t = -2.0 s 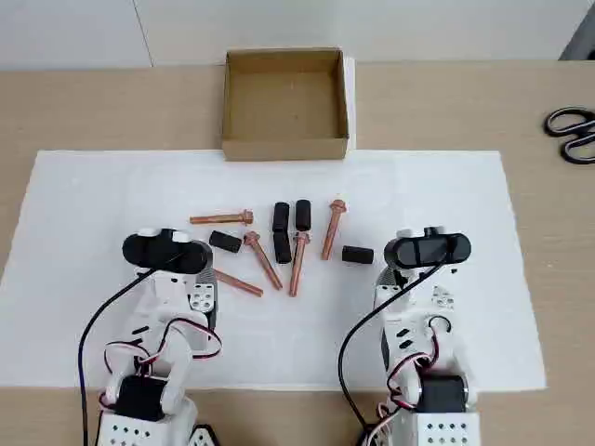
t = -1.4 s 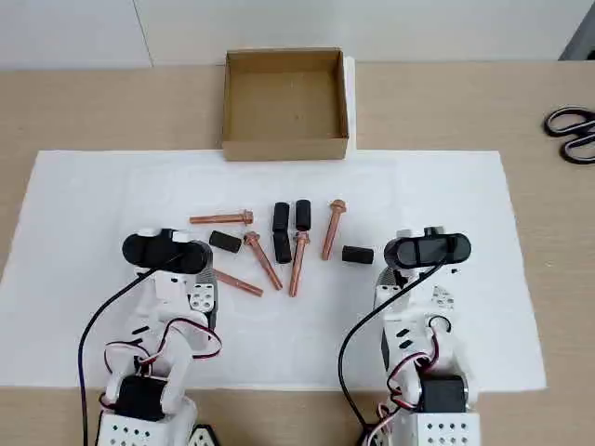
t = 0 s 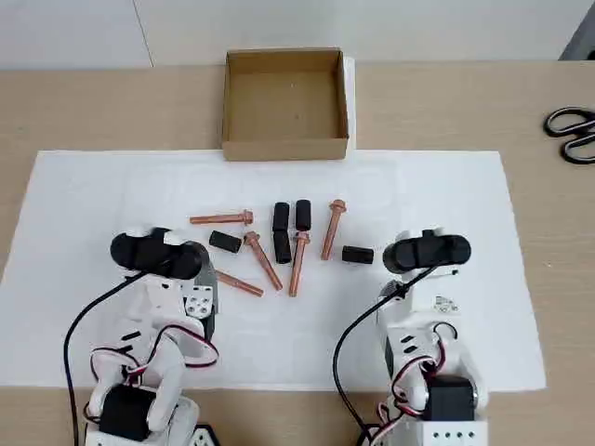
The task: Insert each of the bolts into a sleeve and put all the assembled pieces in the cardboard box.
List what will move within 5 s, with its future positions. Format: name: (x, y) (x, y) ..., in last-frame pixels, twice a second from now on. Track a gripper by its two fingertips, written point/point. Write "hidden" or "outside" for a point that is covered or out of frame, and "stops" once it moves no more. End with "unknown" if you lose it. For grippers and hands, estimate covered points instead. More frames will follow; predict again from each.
left gripper: (188, 245)/(195, 246) (175, 231)/(183, 231) (148, 229)/(156, 226) (140, 249)/(148, 245) (140, 249)/(148, 245) (140, 249)/(148, 245) (140, 249)/(148, 245) (140, 249)/(148, 245) (156, 242)/(164, 239) (183, 230)/(191, 230) (205, 218)/(212, 220)
right gripper: (397, 271)/(404, 269) (385, 252)/(394, 250) (367, 242)/(380, 236) (349, 260)/(365, 244) (348, 264)/(363, 242) (348, 263)/(360, 244) (349, 259)/(360, 241) (350, 253)/(360, 236) (361, 238)/(373, 225) (378, 217)/(394, 210) (395, 199)/(413, 197)

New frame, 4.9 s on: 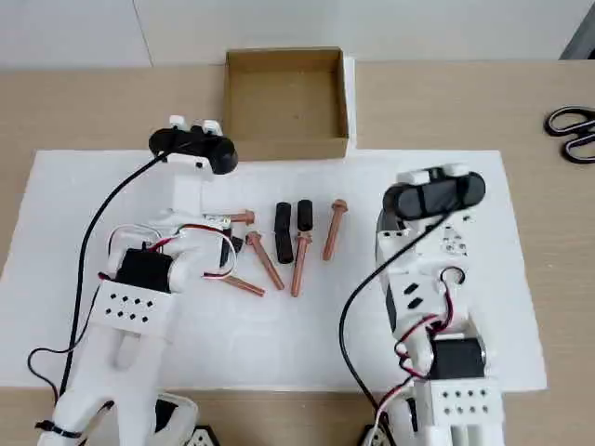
black sleeve: hidden hidden (424, 197) (424, 216) (415, 232) hidden hidden hidden hidden hidden hidden
copper bolt: (335, 229) (335, 229) (335, 229) (335, 229) hidden (335, 229) (335, 229) (335, 229) (337, 225) (349, 205) (361, 185)
left gripper: (205, 220)/(212, 222) (207, 207)/(214, 210) (214, 198)/(222, 201) (252, 210)/(261, 214) (311, 228)/(329, 232) (323, 207)/(359, 209) (324, 224)/(361, 230) (325, 221)/(366, 228) (331, 218)/(372, 232) (342, 195)/(373, 205) (354, 173)/(373, 179)
right gripper: (392, 200)/(411, 198) (404, 194)/(424, 191) (413, 192)/(435, 189) (414, 211)/(434, 208) (408, 232)/(427, 229) (416, 242)/(434, 241) (416, 242)/(435, 241) (416, 242)/(434, 241) (415, 241)/(434, 240) (411, 238)/(430, 236) (408, 235)/(427, 233)

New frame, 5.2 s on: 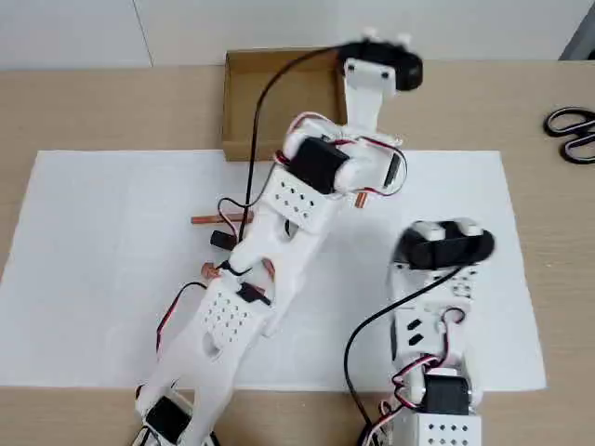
black sleeve: hidden (384, 210) (381, 195) (345, 203) (343, 206) (342, 208) (343, 206) (344, 204) hidden hidden hidden
copper bolt: (365, 177) (353, 90) (332, 101) (294, 121) (164, 140) (281, 109) (315, 119) (341, 129) (353, 142) (365, 154) (361, 163)
left gripper: (359, 164)/(374, 168) (345, 82)/(365, 88) (324, 94)/(346, 100) (283, 118)/(309, 125) (148, 138)/(180, 139) (268, 106)/(299, 111) (304, 115)/(332, 119) (331, 125)/(356, 129) (343, 135)/(368, 142) (356, 145)/(380, 154) (353, 151)/(376, 162)
right gripper: (406, 234)/(426, 231) (373, 205)/(395, 200) (368, 192)/(393, 186) (332, 202)/(356, 193) (330, 204)/(354, 195) (329, 207)/(353, 198) (330, 205)/(354, 196) (332, 203)/(356, 194) stops

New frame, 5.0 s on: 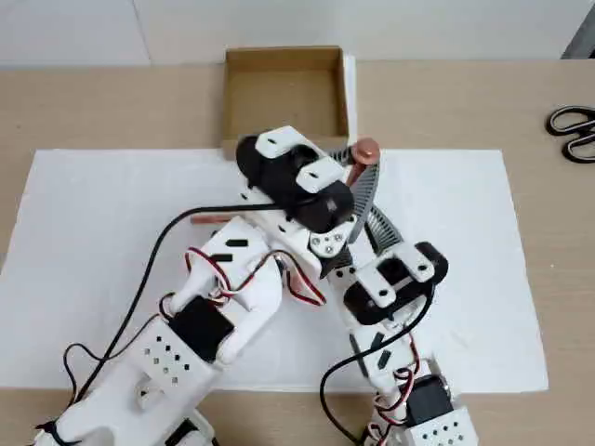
black sleeve: hidden hidden (358, 201) (352, 223) hidden hidden hidden hidden hidden hidden hidden
copper bolt: (361, 163) (341, 186) (355, 195) (352, 219) (341, 179) (329, 124) (319, 79) hidden hidden hidden hidden
left gripper: (353, 151)/(376, 162) (333, 175)/(354, 187) (296, 159)/(355, 188) (197, 141)/(220, 150) (174, 156)/(185, 158) (175, 179)/(184, 180) (176, 197)/(183, 198) (176, 197)/(183, 198) (176, 197)/(183, 198) (175, 197)/(182, 198) (177, 208)/(184, 209)
right gripper: (335, 201)/(358, 191) (337, 203)/(361, 193) (344, 197)/(368, 189) (341, 217)/(363, 209) (330, 180)/(352, 173) (319, 127)/(339, 121) (309, 86)/(328, 80) (304, 91)/(322, 84) (300, 94)/(324, 81) (297, 102)/(324, 88) (297, 138)/(324, 125)

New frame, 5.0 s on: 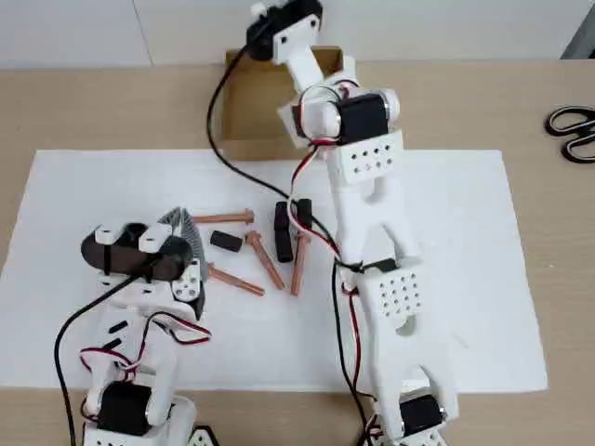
black sleeve: (305, 215) (305, 215) (305, 215) (305, 215) (306, 215) (310, 215) (314, 213) (325, 203) (336, 205) (344, 225) (375, 221)
black sleeve: (283, 216) (283, 216) (283, 216) (283, 216) (279, 216) (269, 216) (261, 216) stops
left gripper: (177, 208)/(184, 209) (124, 209)/(132, 209) (118, 235)/(128, 235) (105, 246)/(116, 245) (104, 249)/(116, 248) (105, 250)/(117, 249) (113, 249)/(124, 248) (147, 245)/(156, 245) (162, 236)/(172, 236) (163, 218)/(173, 218) (186, 198)/(196, 201)
right gripper: (297, 138)/(324, 125) (298, 158)/(324, 148) (294, 184)/(323, 182) (285, 202)/(316, 200) (286, 215)/(316, 211) (296, 215)/(319, 212) (305, 212)/(324, 211) (316, 200)/(335, 202) (327, 203)/(347, 205) (336, 229)/(355, 224) (365, 224)/(385, 220)

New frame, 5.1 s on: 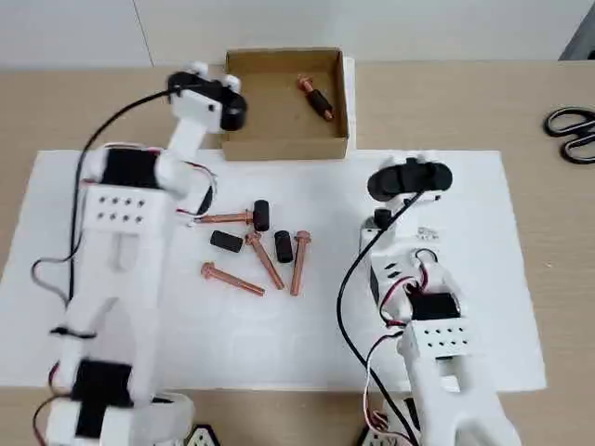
black sleeve: (382, 219) (384, 225) (384, 225) (382, 238) (382, 238) (382, 238) (367, 240) (343, 226) (325, 192) (316, 183) (320, 174)
copper bolt: (223, 218) (223, 218) (223, 218) (223, 218) (223, 218) (223, 218) (216, 209) (183, 146) (180, 85) (242, 81) (256, 74)
left gripper: (192, 193)/(202, 198) (212, 182)/(221, 193) (225, 179)/(224, 202) (233, 198)/(233, 223) (232, 203)/(232, 226) (231, 208)/(231, 228) (226, 202)/(225, 215) (188, 139)/(196, 149) (174, 80)/(194, 85) (235, 75)/(259, 82) (244, 68)/(273, 75)
right gripper: (372, 222)/(392, 218) (374, 228)/(394, 224) (374, 228)/(394, 224) (372, 241)/(392, 236) (372, 241)/(392, 236) (372, 241)/(392, 236) (356, 243)/(377, 237) (332, 230)/(353, 221) (313, 193)/(336, 184) (304, 180)/(327, 171) (308, 172)/(331, 162)

